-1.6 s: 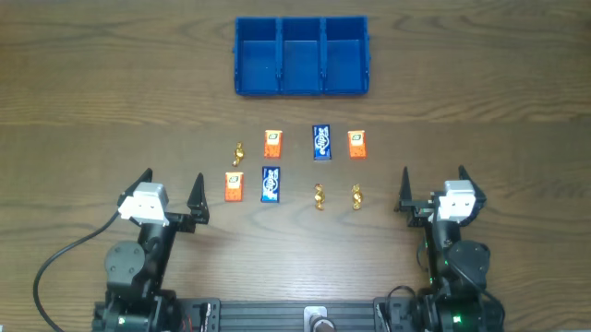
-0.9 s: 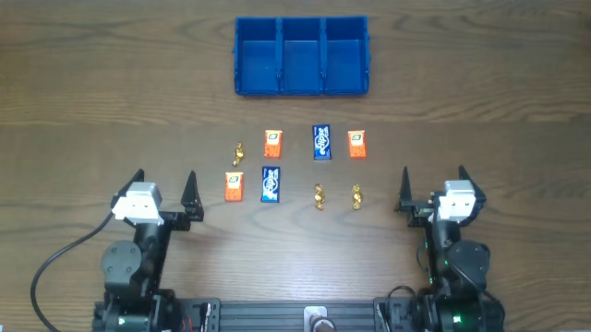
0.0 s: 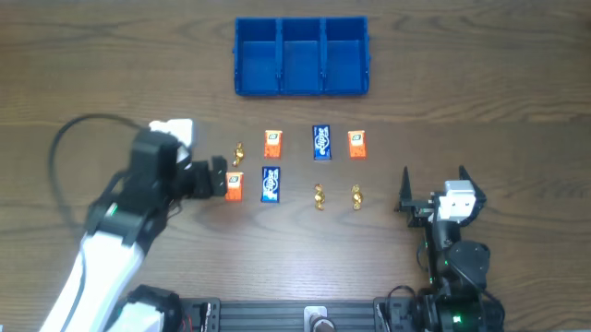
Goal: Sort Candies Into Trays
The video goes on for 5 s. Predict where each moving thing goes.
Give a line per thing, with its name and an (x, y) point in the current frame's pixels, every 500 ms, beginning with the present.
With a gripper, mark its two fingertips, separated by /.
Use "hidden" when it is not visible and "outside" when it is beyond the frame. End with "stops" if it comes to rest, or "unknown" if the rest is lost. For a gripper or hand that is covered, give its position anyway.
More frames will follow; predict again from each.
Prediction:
orange Tic Tac box: (234, 186) (239, 141) (243, 97) (248, 52) (255, 53) hidden (256, 70) hidden hidden (255, 70) (255, 70)
orange Tic Tac box: (272, 144) (272, 144) (272, 144) (272, 144) (272, 144) (272, 144) hidden hidden hidden (263, 72) (266, 73)
robot's left gripper: (185, 153)/(231, 157) (221, 179)/(261, 180) (234, 178)/(246, 178) (241, 34)/(257, 33) (245, 31)/(281, 30) (260, 114)/(302, 114) (263, 145)/(295, 144) (279, 132)/(292, 132) (251, 30)/(266, 30) (243, 39)/(282, 39) (347, 110)/(390, 114)

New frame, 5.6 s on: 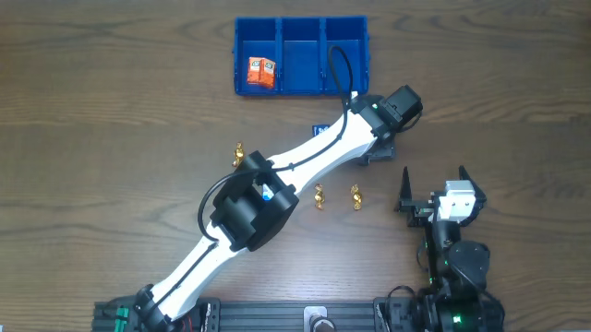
robot's left gripper: (354, 148)/(386, 147) (360, 145)/(374, 144) (263, 22)/(280, 19) (255, 49)/(273, 48) outside (110, 139)/(168, 140) (144, 165)/(193, 169) stops
robot's right gripper: (409, 166)/(461, 166) (409, 166)/(461, 166) (409, 166)/(461, 166) (409, 166)/(461, 166) (409, 166)/(461, 165) (409, 166)/(461, 165) (409, 166)/(461, 166) (409, 166)/(461, 166) (401, 144)/(452, 144) (246, 165)/(290, 157) (260, 182)/(282, 183)

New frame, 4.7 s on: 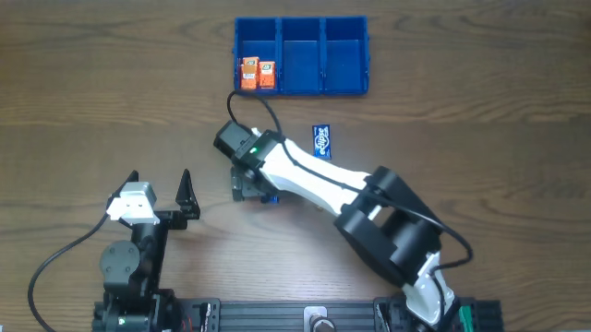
blue Eclipse gum pack: (271, 184) (271, 184) hidden hidden hidden (307, 72) (307, 72) (307, 72) (308, 72) hidden (309, 73)
blue Eclipse gum pack: (321, 142) (321, 142) (321, 142) (321, 142) (321, 142) hidden hidden hidden (301, 69) hidden (298, 75)
robot's right gripper: (245, 186)/(287, 183) (267, 180)/(276, 181) (297, 35)/(310, 35) (301, 43)/(312, 43) (295, 79)/(339, 78) (303, 146)/(340, 146) (318, 142)/(328, 142) (294, 38)/(306, 39) (288, 49)/(321, 50) (221, 130)/(266, 122) (219, 151)/(256, 151)

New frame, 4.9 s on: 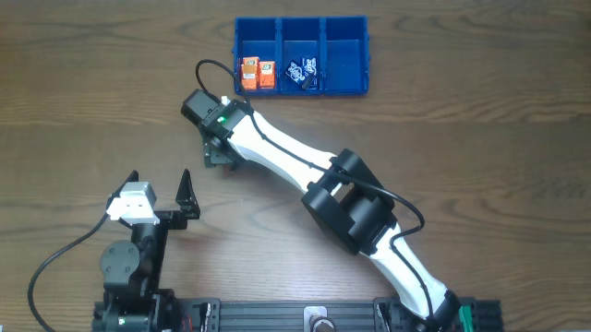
gold-wrapped candy: hidden hidden hidden hidden (346, 73) (344, 68) (344, 68) (344, 68) hidden (339, 66) (336, 66)
gold-wrapped candy: hidden hidden hidden (319, 196) (319, 196) (319, 196) hidden hidden hidden hidden (346, 71)
robot's right gripper: (219, 152)/(256, 151) (232, 150)/(252, 151) (245, 141)/(251, 141) (349, 37)/(355, 38) (322, 45)/(365, 47) (296, 193)/(338, 190) (305, 194)/(326, 194) (316, 192)/(321, 192) (350, 27)/(357, 27) (335, 39)/(362, 39) (339, 189)/(367, 188)

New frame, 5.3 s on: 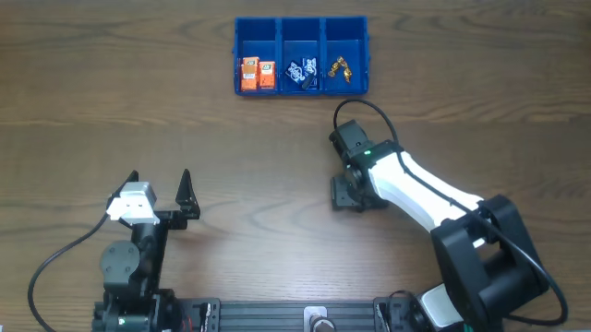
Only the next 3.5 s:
robot's right gripper: (339, 197)/(366, 196) (351, 195)/(358, 195) (359, 34)/(367, 34) (335, 33)/(366, 33) (417, 49)/(479, 54) (414, 160)/(467, 162) (403, 168)/(455, 164) (411, 166)/(462, 166)

